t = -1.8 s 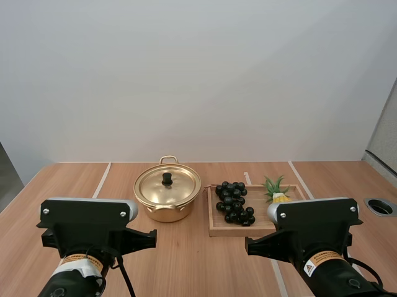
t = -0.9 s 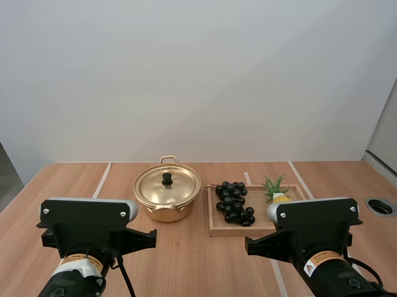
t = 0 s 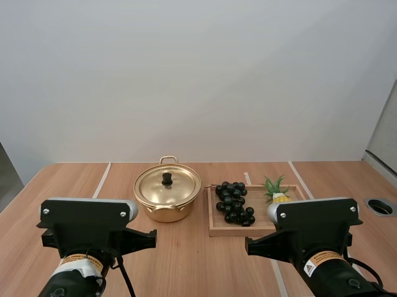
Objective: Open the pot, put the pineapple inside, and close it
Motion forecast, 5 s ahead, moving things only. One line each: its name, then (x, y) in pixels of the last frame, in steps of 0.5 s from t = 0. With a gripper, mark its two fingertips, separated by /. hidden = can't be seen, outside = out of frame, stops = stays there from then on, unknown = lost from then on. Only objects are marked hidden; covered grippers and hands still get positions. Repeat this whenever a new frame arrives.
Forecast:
robot's left gripper: (116, 210)/(116, 210) (116, 210)/(116, 210) (116, 210)/(116, 210) (112, 211)/(119, 211) (90, 211)/(130, 211) (91, 206)/(131, 207) (89, 198)/(130, 201) (86, 166)/(130, 175) (41, 56)/(105, 70) (98, 88)/(138, 104) (147, 128)/(174, 141)
robot's right gripper: (279, 219)/(279, 219) (278, 219)/(278, 219) (277, 219)/(277, 219) (281, 221)/(281, 221) (268, 221)/(300, 220) (272, 222)/(305, 221) (275, 227)/(313, 223) (282, 210)/(321, 201) (316, 64)/(384, 48) (305, 106)/(351, 91) (276, 120)/(314, 110)

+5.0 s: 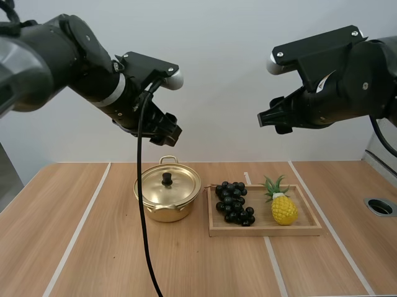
robot's left gripper: (147, 128)/(174, 141) (156, 150)/(178, 159) (159, 164)/(178, 173) (156, 165)/(175, 175) (157, 172)/(175, 181) (157, 173)/(175, 183) (157, 173)/(175, 183) (159, 173)/(176, 183) stops
robot's right gripper: (276, 120)/(314, 110) (274, 123)/(311, 113) (274, 124)/(311, 113) (274, 124)/(311, 113) (273, 125)/(311, 114) (273, 129)/(309, 119) stops

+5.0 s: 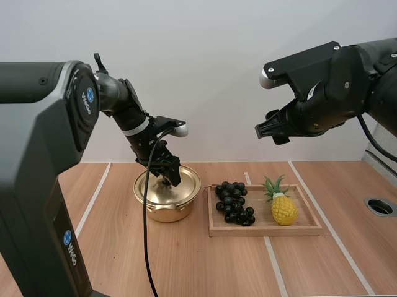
robot's left gripper: (160, 175)/(177, 185) (166, 179)/(172, 183) (166, 179)/(172, 182) (160, 96)/(168, 101) outside outside outside outside outside outside outside
robot's right gripper: (273, 132)/(309, 121) (273, 132)/(309, 121) (273, 133)/(310, 122) (273, 133)/(310, 122) (273, 132)/(309, 121) (270, 120)/(305, 109) (264, 139)/(295, 131) (277, 155)/(310, 153) (270, 176)/(301, 178) (267, 198)/(297, 199) (267, 211)/(297, 212)

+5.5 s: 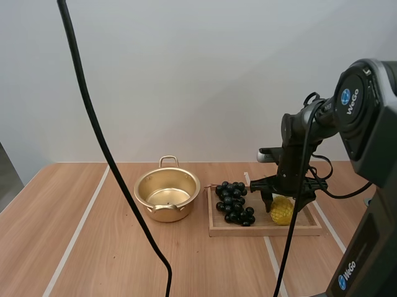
toy pineapple: (280, 202) (282, 188) (284, 163) (301, 90) (310, 36) (257, 66) (211, 110) (178, 155) (177, 164) (169, 182) (170, 189)
robot's right gripper: (268, 210)/(297, 210) (269, 218)/(295, 217) (270, 178)/(296, 178) (282, 85)/(314, 86) (295, 38)/(333, 39) (254, 66)/(285, 67) (206, 103)/(232, 97) (171, 175)/(191, 163) (169, 178)/(188, 165) (163, 198)/(179, 182) (165, 205)/(181, 190)

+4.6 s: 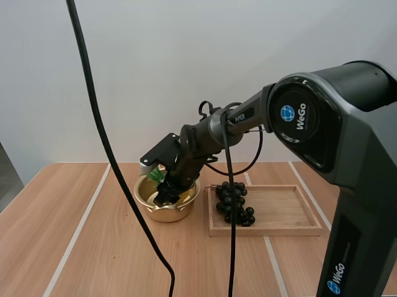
gold pot lid with black knob: hidden hidden hidden hidden hidden hidden hidden hidden hidden (171, 156) (170, 170)
robot's left gripper: outside outside outside outside outside outside outside (140, 39)/(153, 43) (157, 103)/(167, 106) (165, 151)/(174, 153) (165, 167)/(173, 169)
robot's right gripper: (165, 202)/(180, 186) (166, 205)/(182, 189) (168, 205)/(186, 187) (168, 185)/(186, 165) (189, 126)/(214, 111) (277, 27)/(320, 23) outside outside outside outside outside

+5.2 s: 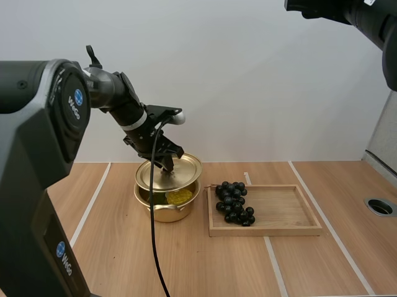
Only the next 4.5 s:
gold pot lid with black knob: (168, 173) (166, 178) (166, 182) stops
robot's left gripper: (163, 166)/(171, 168) (160, 172)/(168, 176) (161, 180)/(169, 183) (159, 179)/(170, 184) (155, 161)/(175, 171) (134, 3)/(170, 11) outside outside outside/(64, 76) (36, 169)/(89, 168)
robot's right gripper: outside outside outside outside outside (305, 7)/(355, 1) (304, 4)/(353, 6) (310, 5)/(364, 4) (279, 106)/(322, 100) (276, 155)/(315, 153)

